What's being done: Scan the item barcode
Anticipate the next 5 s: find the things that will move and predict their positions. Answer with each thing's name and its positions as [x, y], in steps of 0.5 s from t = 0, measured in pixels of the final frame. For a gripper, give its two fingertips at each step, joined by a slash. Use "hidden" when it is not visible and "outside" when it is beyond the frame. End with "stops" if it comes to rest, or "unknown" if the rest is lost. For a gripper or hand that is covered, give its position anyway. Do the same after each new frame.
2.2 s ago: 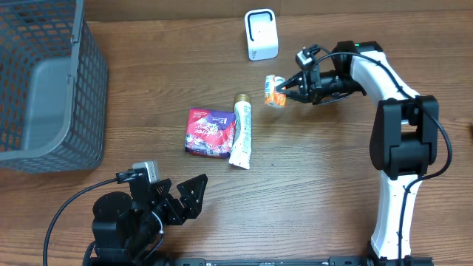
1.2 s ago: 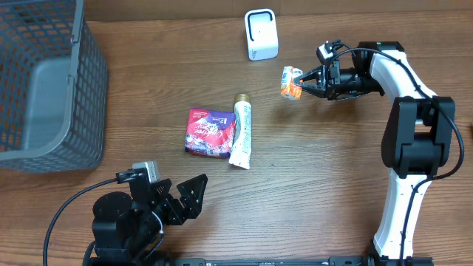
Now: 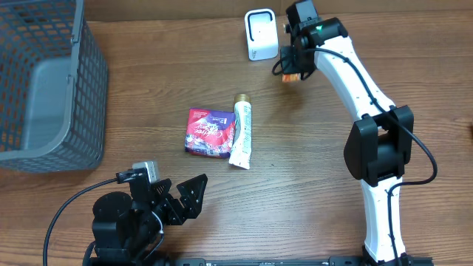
small orange packet: [291, 73] hidden hidden hidden hidden hidden hidden hidden [472, 97] stops
white tube with gold cap: [242, 132] [242, 132] [242, 132] [242, 132] [242, 132] [242, 132] [242, 132] [242, 132] [242, 132] [247, 132] [271, 132]
robot's right gripper: [295, 67]/[295, 67] [276, 12]/[276, 11] [267, 22]/[267, 21] [283, 16]/[283, 16] [464, 35]/[465, 35] outside outside [432, 51]/[448, 77] [275, 95]/[302, 100] [240, 124]/[262, 125] [261, 139]/[278, 138]

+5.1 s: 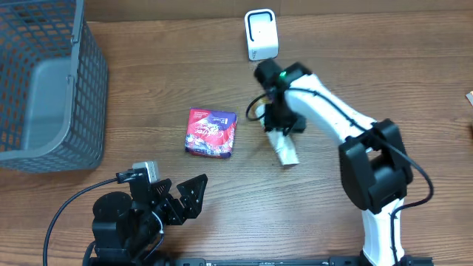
white tube with gold cap: [276, 132] [285, 129] [285, 130] [282, 132] [277, 134] [276, 134] [270, 136] [251, 136] [274, 137] [281, 138] [288, 139]
robot's right gripper: [276, 133]/[294, 132] [267, 130]/[295, 117] [275, 140]/[297, 126] [277, 130]/[281, 129] [271, 130]/[290, 124] [267, 143]/[285, 133] [273, 140]/[274, 139] [252, 130]/[252, 130] [282, 137]/[287, 140] [321, 124]/[333, 129] [298, 130]/[305, 130]

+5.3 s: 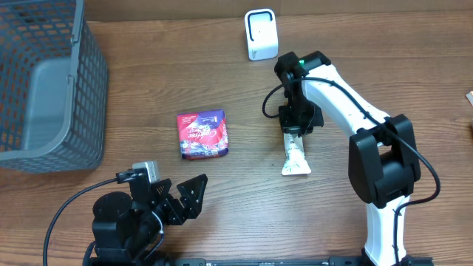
white tube with gold cap: [293, 140] [291, 140] [290, 140] [295, 139] [298, 140] [299, 140] [299, 140] [298, 140] [298, 139] [303, 141] [305, 139]
robot's right gripper: [297, 139]/[300, 138] [303, 142]/[303, 142] [285, 134]/[287, 133] [289, 140]/[289, 140] [293, 131]/[293, 131] [296, 133]/[296, 133] [297, 134]/[297, 134] [295, 134]/[295, 134] [293, 134]/[293, 134] [302, 126]/[306, 124] [299, 132]/[301, 132]

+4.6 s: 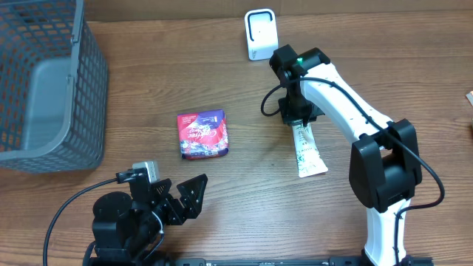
white tube with gold cap: [305, 141] [305, 139] [306, 138] [306, 138] [306, 138] [307, 136] [310, 133] [314, 130] [317, 127] [321, 126] [321, 126]
robot's right gripper: [301, 125]/[305, 124] [299, 131]/[299, 131] [298, 122]/[309, 119] [297, 114]/[298, 113] [315, 127]/[315, 127] [299, 121]/[299, 121] [300, 127]/[300, 127] [294, 133]/[294, 133] [304, 129]/[304, 129] [318, 112]/[331, 113] [304, 119]/[332, 113]

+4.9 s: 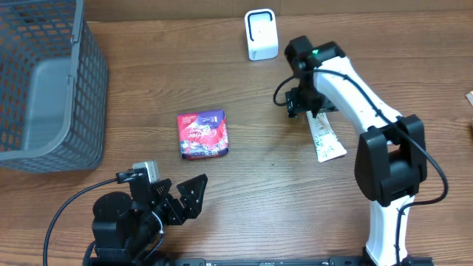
white tube with gold cap: [321, 126] [324, 126] [307, 127] [290, 128] [289, 128] [285, 126] [285, 126] [286, 127] [284, 121] [273, 96] [270, 92]
robot's right gripper: [300, 118]/[329, 112] [315, 123]/[330, 120] [313, 127]/[313, 127] [293, 123]/[296, 123] [293, 117]/[293, 117] [301, 136]/[301, 136] [278, 120]/[291, 119] [284, 125]/[289, 124] [284, 112]/[284, 112] [270, 71]/[270, 71] [263, 102]/[283, 95]

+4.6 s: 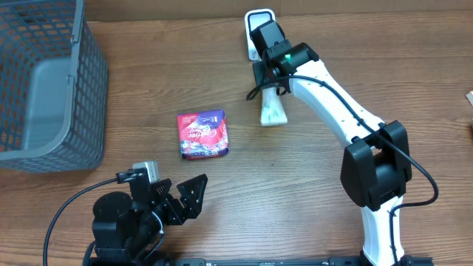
white tube with gold cap: [271, 91] [270, 92] [269, 93] [269, 83] [264, 54] [260, 31] [272, 30] [418, 22] [445, 65] [472, 108] [472, 108]
robot's right gripper: [273, 78]/[273, 78] [256, 97]/[283, 89] [255, 93]/[276, 90] [270, 91]/[272, 91] [262, 31]/[263, 31] outside [271, 12]/[273, 12] outside/[438, 0] outside outside [396, 49]/[418, 73]

